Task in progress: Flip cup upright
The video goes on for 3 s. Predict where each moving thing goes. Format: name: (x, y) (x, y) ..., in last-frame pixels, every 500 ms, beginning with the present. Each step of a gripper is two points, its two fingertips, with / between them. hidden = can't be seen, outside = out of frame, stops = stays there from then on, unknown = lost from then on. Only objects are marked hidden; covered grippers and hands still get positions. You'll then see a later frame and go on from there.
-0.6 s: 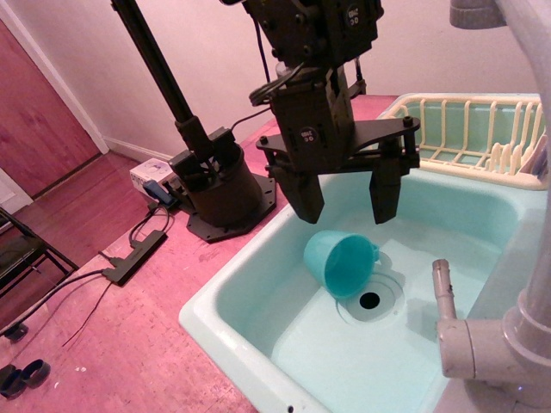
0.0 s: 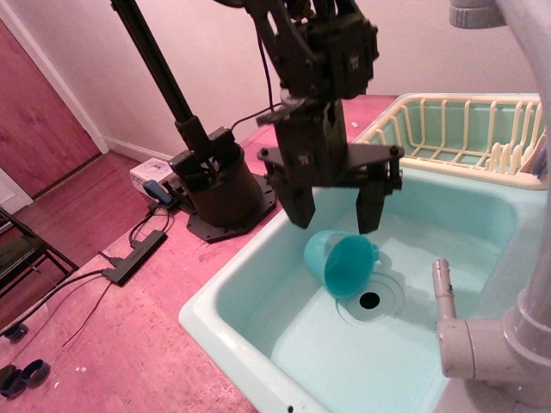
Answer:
teal plastic cup: (340, 263) (340, 263) (340, 263) (339, 262) (338, 261) (340, 265) (353, 285)
black robot gripper: (303, 227)/(368, 231) (307, 237)/(372, 245) (310, 247)/(375, 259) (301, 251)/(361, 266) (283, 250)/(336, 268) (282, 260)/(322, 279) (286, 266)/(321, 290)

